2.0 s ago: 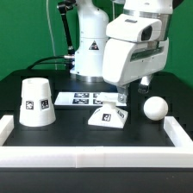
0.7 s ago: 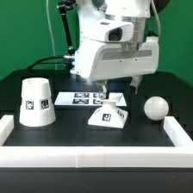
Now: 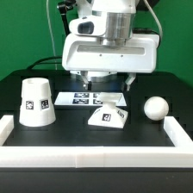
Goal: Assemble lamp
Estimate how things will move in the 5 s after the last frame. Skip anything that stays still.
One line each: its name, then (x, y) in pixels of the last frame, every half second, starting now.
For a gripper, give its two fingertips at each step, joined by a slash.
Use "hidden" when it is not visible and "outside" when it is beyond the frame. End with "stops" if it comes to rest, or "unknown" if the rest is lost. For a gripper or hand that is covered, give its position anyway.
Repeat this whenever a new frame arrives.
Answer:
white lamp base: (108, 112) (108, 112) (108, 112) (108, 112) (108, 112) (110, 112) (110, 112) (116, 122) (118, 124) (118, 124) (131, 129)
gripper: (90, 90)/(121, 90) (94, 89)/(125, 92) (91, 93)/(120, 94) (96, 94)/(125, 95) (95, 100)/(124, 101) (100, 101)/(121, 102) (100, 101)/(121, 102) (103, 111)/(127, 110) (105, 113)/(129, 111) (105, 113)/(129, 111) (119, 119)/(144, 116)

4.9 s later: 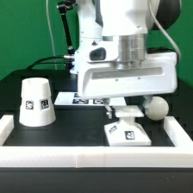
white lamp base: (128, 128) (146, 133) (157, 137) (154, 137) stops
gripper: (113, 117)/(138, 115) (139, 124)/(165, 121) (145, 127)/(172, 125) (132, 114)/(166, 111) (121, 94)/(154, 92) (137, 96)/(167, 94) (137, 96)/(167, 95) (138, 95)/(167, 92) (139, 92)/(168, 91) (138, 94)/(166, 94) (140, 100)/(169, 100)

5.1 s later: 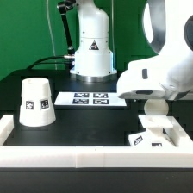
white light bulb: (156, 108) (156, 108) (156, 108) (149, 97) (145, 88) (143, 80) (140, 71) (138, 73) (136, 72) (145, 77) (147, 77)
gripper: (141, 101)/(169, 101) (141, 109)/(168, 108) (142, 111)/(165, 111) (139, 110)/(160, 106) (130, 85)/(154, 80) (132, 91)/(157, 86) (127, 74)/(153, 69) (122, 78)/(150, 74) (122, 73)/(149, 72) (133, 76)/(157, 76) (135, 76)/(160, 76)

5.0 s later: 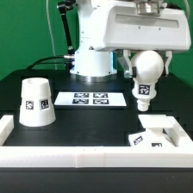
white light bulb: (147, 77) (153, 82) (158, 87) (158, 91) (157, 94) (156, 94) (156, 94) (156, 93) (155, 93) (152, 93) (148, 92)
gripper: (135, 76)/(160, 76) (144, 83)/(169, 82) (145, 86)/(169, 85) (146, 90)/(171, 89) (145, 94)/(169, 93) (142, 94)/(171, 94) (141, 93)/(170, 92) (142, 84)/(172, 84) (143, 89)/(172, 85) (142, 94)/(170, 87) (140, 93)/(168, 86)

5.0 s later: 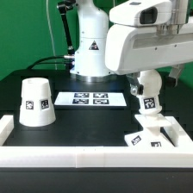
white lamp base: (151, 137) (151, 137) (150, 137) (152, 137) (153, 137) (157, 136) (157, 138) stops
white light bulb: (148, 92) (148, 92) (147, 92) (150, 92) (151, 92) (158, 91) (159, 92) (159, 93) (160, 93) (159, 93) (159, 93)
gripper: (140, 93)/(168, 86) (129, 87)/(157, 81) (131, 90)/(158, 84) (136, 90)/(160, 85) (135, 89)/(163, 86) (142, 86)/(174, 87) (144, 86)/(174, 90) (145, 86)/(169, 92) (149, 85)/(169, 92) (146, 87)/(178, 91) (142, 88)/(180, 86)

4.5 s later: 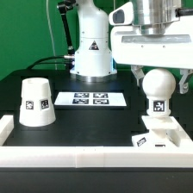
gripper: (146, 87)/(178, 91) (142, 88)/(180, 86) (141, 91)/(178, 87) (146, 92)/(175, 88) (146, 92)/(176, 88) (146, 92)/(178, 91) (150, 91)/(178, 92) (150, 90)/(169, 94) (155, 90)/(166, 95) (154, 89)/(168, 96) (145, 85)/(177, 88)

